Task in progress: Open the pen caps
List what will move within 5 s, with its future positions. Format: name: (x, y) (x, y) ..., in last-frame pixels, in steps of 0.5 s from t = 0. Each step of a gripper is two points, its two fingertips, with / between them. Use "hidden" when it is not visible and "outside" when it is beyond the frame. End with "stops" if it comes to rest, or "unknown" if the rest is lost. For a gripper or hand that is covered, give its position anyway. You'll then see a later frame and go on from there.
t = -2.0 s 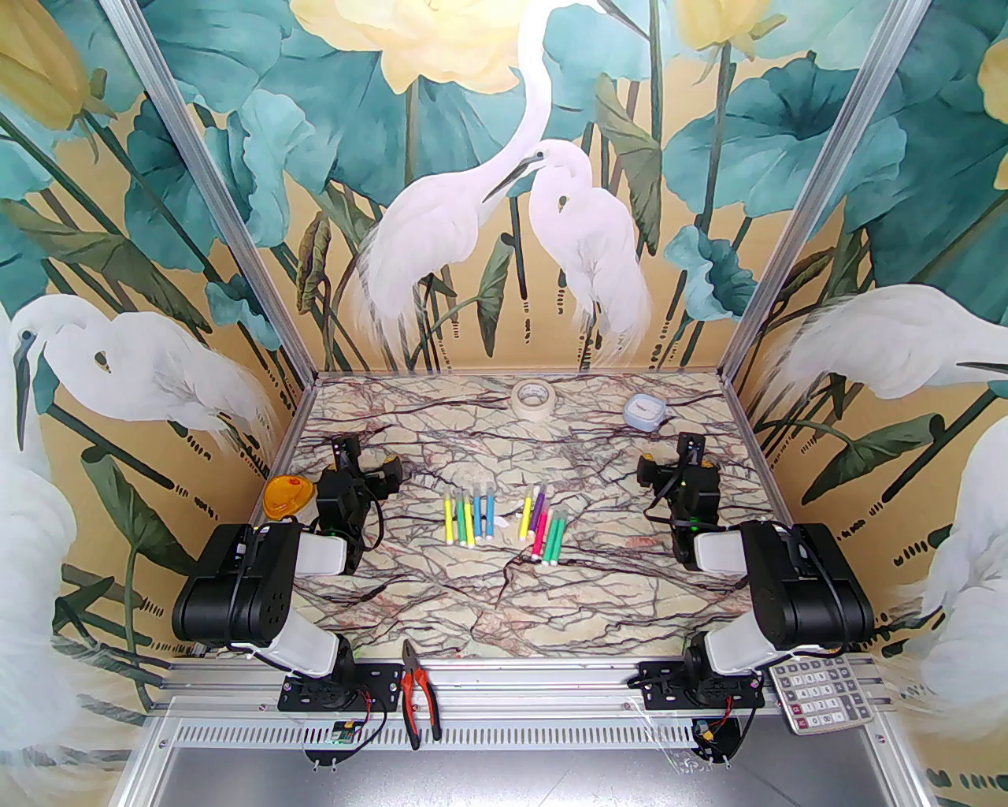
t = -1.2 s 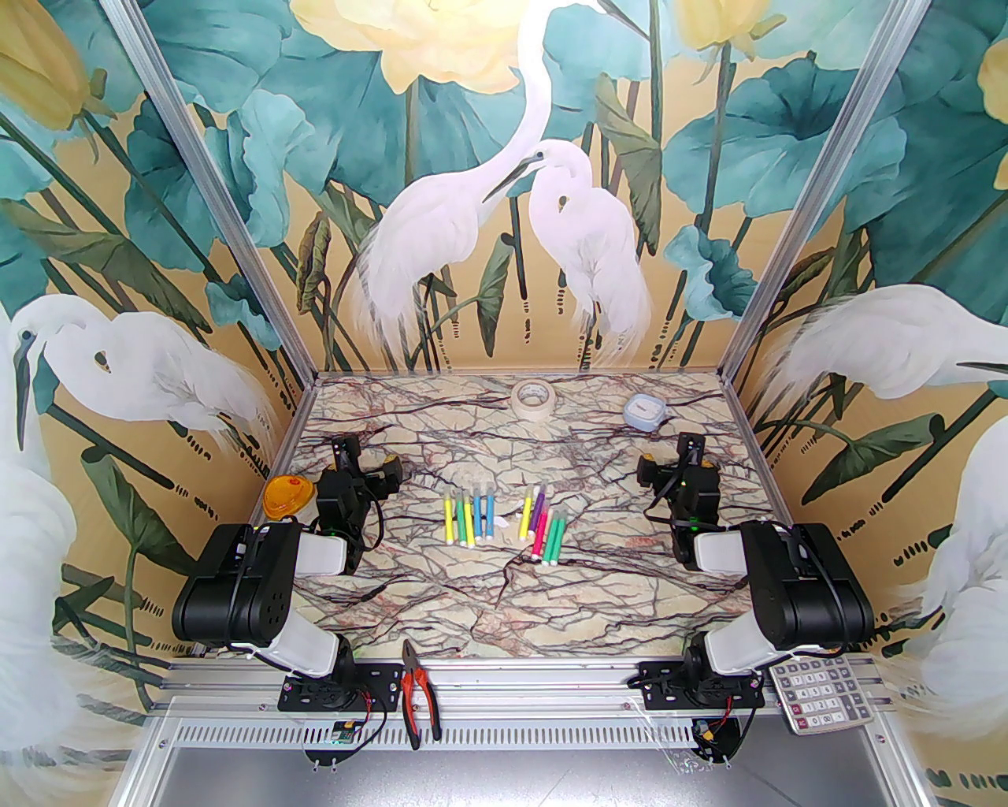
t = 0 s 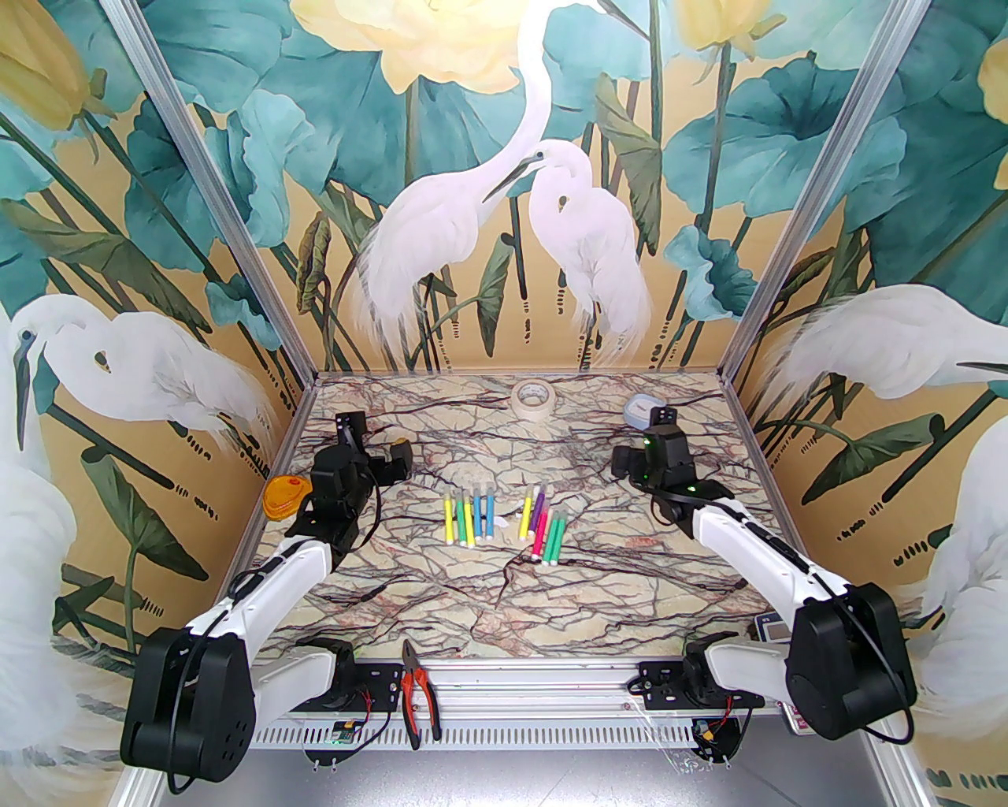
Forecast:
green highlighter pen: (559, 537) (559, 537) (559, 537) (559, 537) (560, 537) (566, 537) (568, 537) (562, 524) (553, 507) (543, 493) (530, 483)
clear pen cap: (564, 515) (564, 515) hidden hidden hidden hidden hidden hidden hidden (535, 470) (521, 458)
left gripper: (408, 446)/(409, 468) (436, 454)/(436, 474) (442, 455)/(441, 476) (445, 456)/(444, 477) (447, 457)/(445, 478) (447, 457)/(446, 478) (447, 457)/(446, 478) (460, 453)/(458, 472) (477, 448)/(474, 465) (493, 444)/(490, 460) (509, 444)/(507, 458)
right gripper: (614, 471)/(617, 451) (561, 512)/(562, 493) (555, 525)/(562, 508) (552, 531)/(564, 519) (552, 535)/(569, 528) (558, 536)/(573, 532) (563, 536)/(573, 533) (557, 525)/(566, 522) (549, 512)/(558, 508) (539, 501)/(548, 496) (527, 491)/(536, 486)

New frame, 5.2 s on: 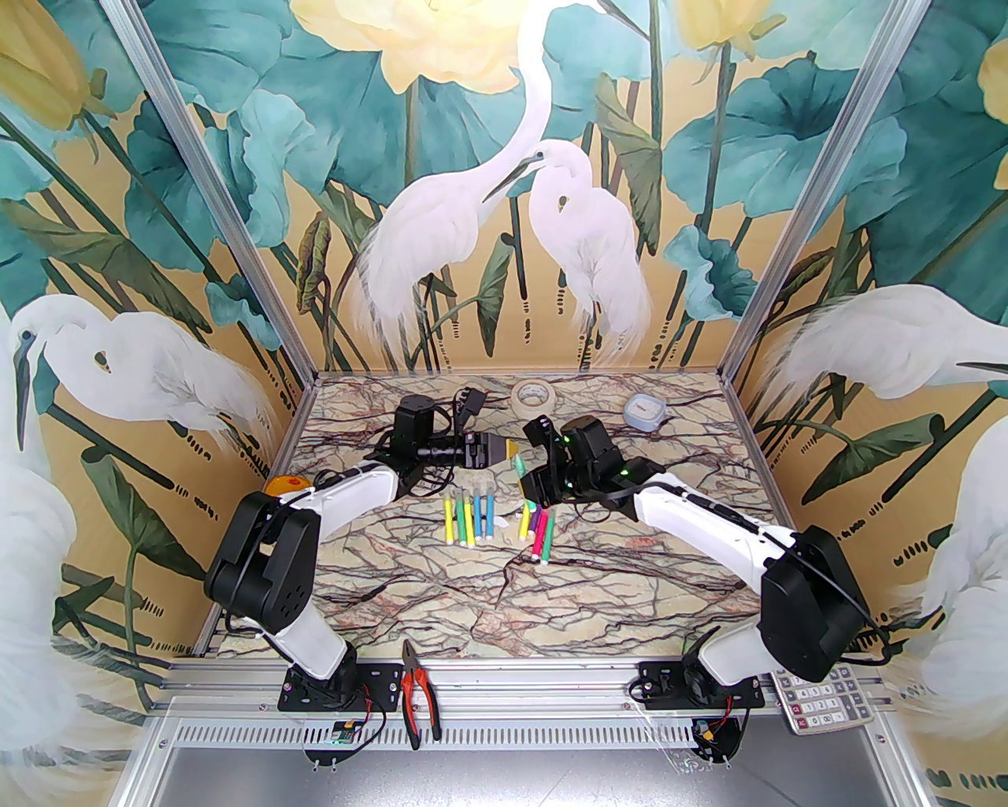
green highlighter pen: (524, 479) (523, 480) (522, 480) (523, 474) (524, 474) (528, 478) (531, 481) hidden hidden hidden (635, 467)
left gripper: (515, 444)/(513, 457) (518, 446)/(516, 458) (518, 445)/(517, 457) (519, 441)/(518, 452) (521, 442)/(519, 449) (521, 444)/(520, 450) (505, 445)/(503, 452) (463, 448)/(460, 454) (421, 450)/(418, 457) (407, 455)/(403, 461) (400, 461)/(395, 465)
right gripper: (523, 487)/(531, 482) (520, 487)/(528, 482) (516, 487)/(525, 482) (515, 486)/(526, 481) (516, 485)/(527, 481) (521, 488)/(531, 483) (538, 485)/(547, 479) (571, 473)/(580, 468) (604, 461)/(612, 456) (617, 461)/(626, 457) (625, 464)/(634, 462)

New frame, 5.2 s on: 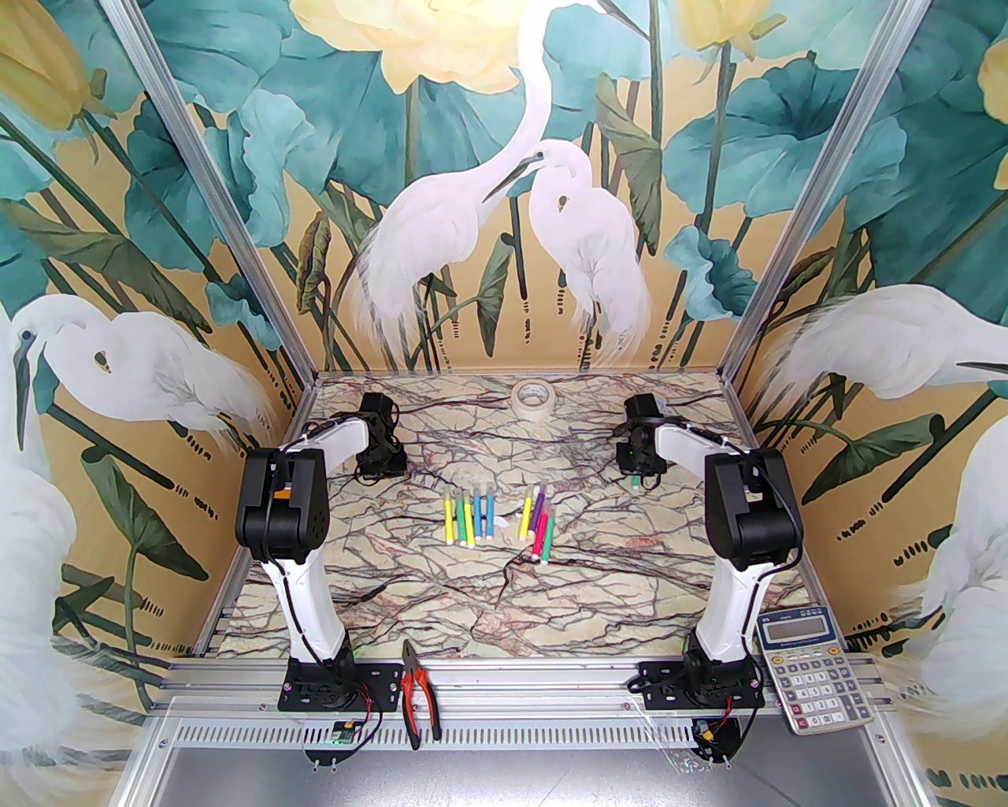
left gripper: (397, 463)/(392, 467) (402, 462)/(391, 470) (423, 458)/(414, 469) (444, 453)/(438, 468) (459, 450)/(454, 467) (464, 447)/(460, 465) (463, 449)/(460, 468) (461, 448)/(458, 467) (461, 449)/(458, 468) (464, 449)/(461, 468) (475, 447)/(472, 466)
right gripper: (628, 465)/(638, 463) (627, 468)/(641, 465) (603, 478)/(614, 470) (578, 489)/(586, 476) (560, 503)/(567, 489) (549, 524)/(559, 512) (545, 534)/(561, 526) (550, 533)/(564, 530) (555, 531)/(565, 528) (555, 528)/(565, 524) (552, 518)/(561, 514)

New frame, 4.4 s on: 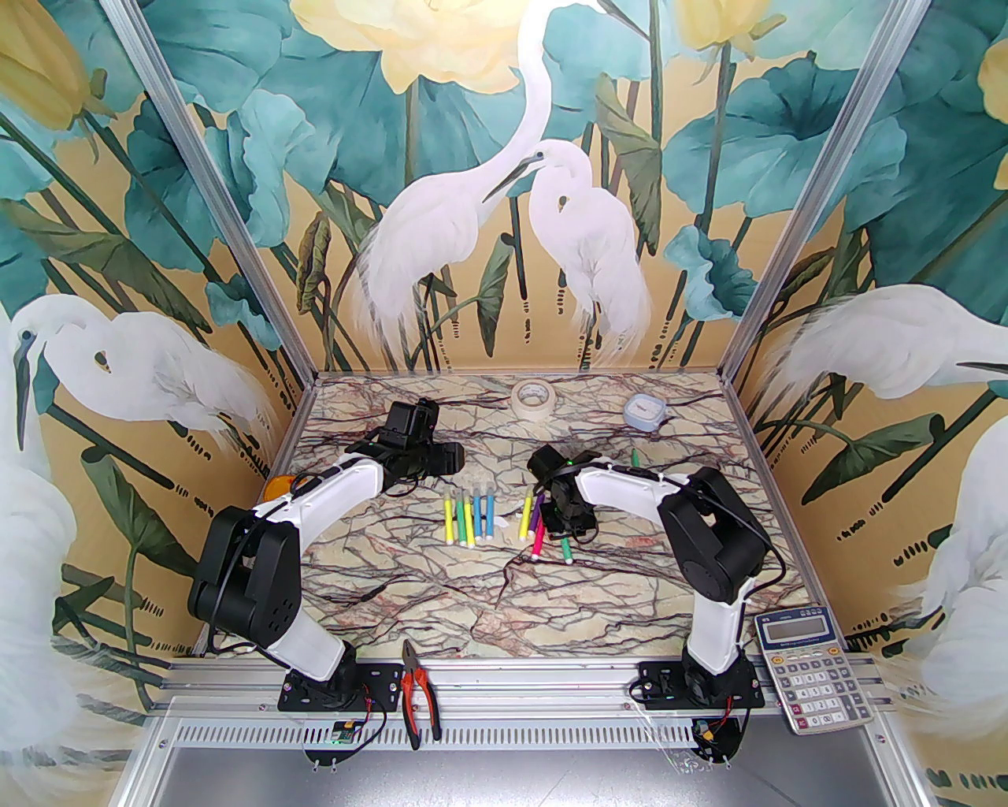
green highlighter pen: (562, 536) (558, 523) (554, 510) (540, 496) (530, 488) stops
clear pen cap: hidden hidden (545, 482) (531, 471) (520, 463) (516, 461) stops
left gripper: (461, 449)/(458, 468) (473, 448)/(470, 466) (484, 446)/(481, 464) (505, 449)/(501, 465) (517, 451)/(512, 466) (521, 451)/(516, 464) (521, 450)/(517, 463) (522, 446)/(518, 459) (525, 444)/(523, 453) (521, 444)/(520, 451) (518, 451)/(515, 459)
right gripper: (556, 530)/(565, 526) (552, 520)/(562, 516) (549, 511)/(558, 506) (536, 499)/(545, 495) (527, 493)/(535, 488) (523, 491)/(531, 486) (521, 489)/(529, 485) (519, 488)/(529, 483) (520, 486)/(531, 481) (521, 485)/(532, 481) (528, 492)/(537, 485)

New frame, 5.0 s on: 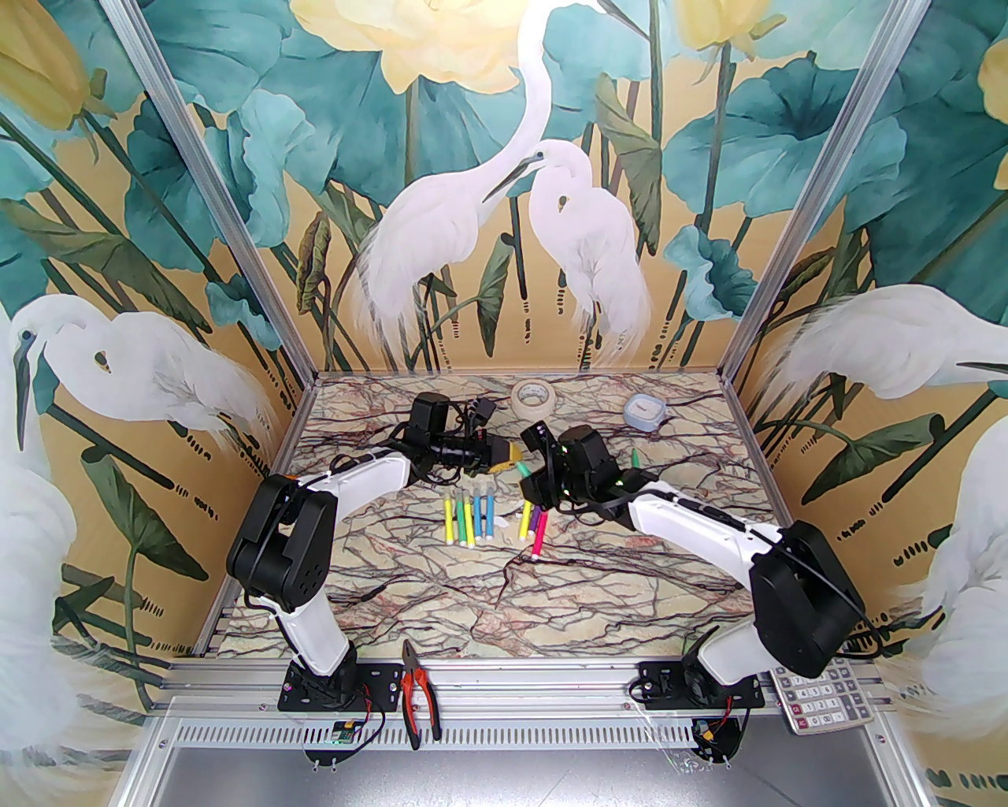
green highlighter pen: (531, 482) (550, 501) (588, 482) (619, 467) (620, 467) (621, 469) (623, 470) stops
clear pen cap: (513, 454) (476, 435) hidden hidden hidden hidden hidden hidden hidden hidden hidden
left gripper: (518, 451)/(515, 459) (477, 432)/(476, 438) (450, 448)/(447, 453) (427, 460)/(422, 465) (420, 461)/(415, 465) (414, 462)/(409, 465) (415, 462)/(408, 467) (418, 461)/(406, 470) (423, 452)/(415, 467) (438, 448)/(433, 465) (447, 444)/(444, 463)
right gripper: (528, 492)/(537, 485) (545, 509)/(554, 503) (582, 485)/(591, 481) (611, 467)/(621, 464) (613, 467)/(622, 464) (615, 469)/(624, 465) (616, 470)/(627, 467) (616, 471)/(631, 467) (604, 468)/(617, 458) (551, 503)/(560, 489) (536, 521)/(547, 510)

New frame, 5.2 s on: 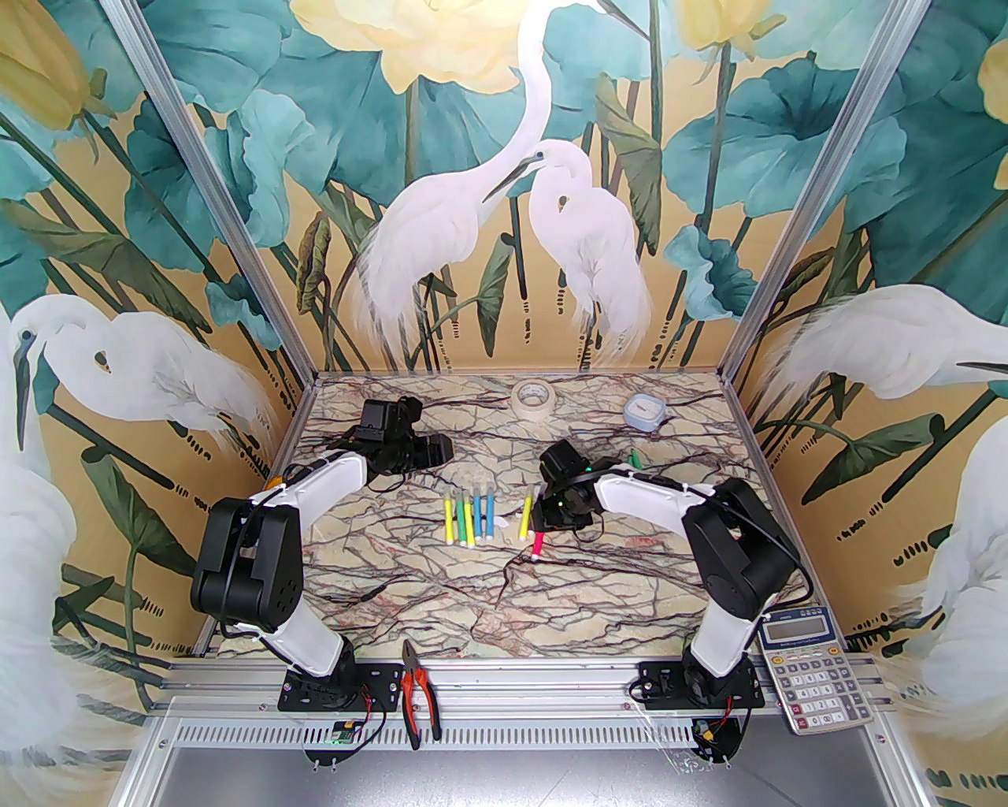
pink highlighter pen: (540, 531) (540, 531) (551, 533) (553, 532) (552, 528) (543, 511) (533, 494) (526, 485) stops
left gripper: (450, 443)/(447, 462) (450, 443)/(447, 462) (450, 444)/(447, 463) (455, 446)/(452, 464) (463, 448)/(459, 465) (483, 450)/(479, 466) (504, 453)/(500, 467) (518, 453)/(513, 467) (519, 452)/(515, 464) stops
right gripper: (534, 525)/(547, 515) (534, 531)/(550, 525) (545, 530)/(556, 526) (546, 528)/(557, 525) (545, 524)/(556, 520) (537, 510)/(547, 506) (529, 497)/(538, 492) (523, 489)/(531, 485) stops

